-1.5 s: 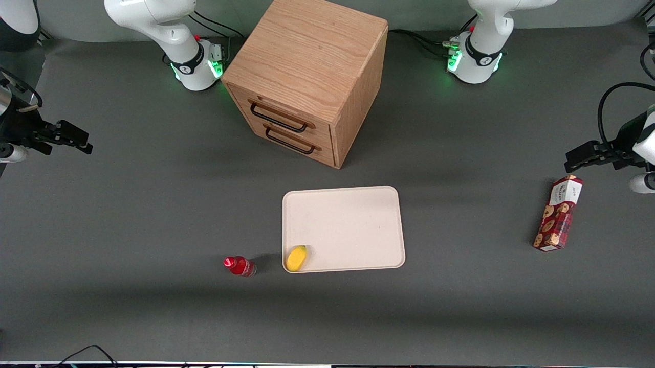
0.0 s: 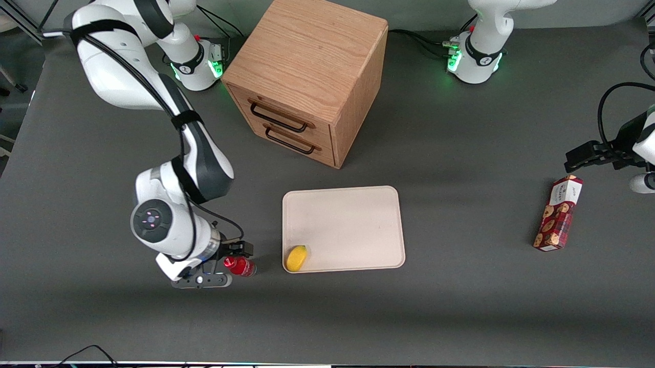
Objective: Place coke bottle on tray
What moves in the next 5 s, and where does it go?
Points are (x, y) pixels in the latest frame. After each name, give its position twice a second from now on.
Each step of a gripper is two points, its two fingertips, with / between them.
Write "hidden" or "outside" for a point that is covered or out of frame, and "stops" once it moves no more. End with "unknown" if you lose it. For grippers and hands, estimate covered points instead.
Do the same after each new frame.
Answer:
red coke bottle: (241, 267) (241, 267) (241, 267) (241, 269) (216, 241) (235, 199) (256, 198) (276, 206) (293, 213) stops
gripper: (215, 256)/(246, 255) (216, 261)/(247, 259) (224, 263)/(243, 262) (227, 264)/(239, 265) (203, 238)/(217, 239) (214, 182)/(228, 184) (277, 192)/(290, 194) (286, 207)/(298, 210) (282, 210)/(298, 213) (242, 210)/(275, 214) (91, 192)/(128, 192)

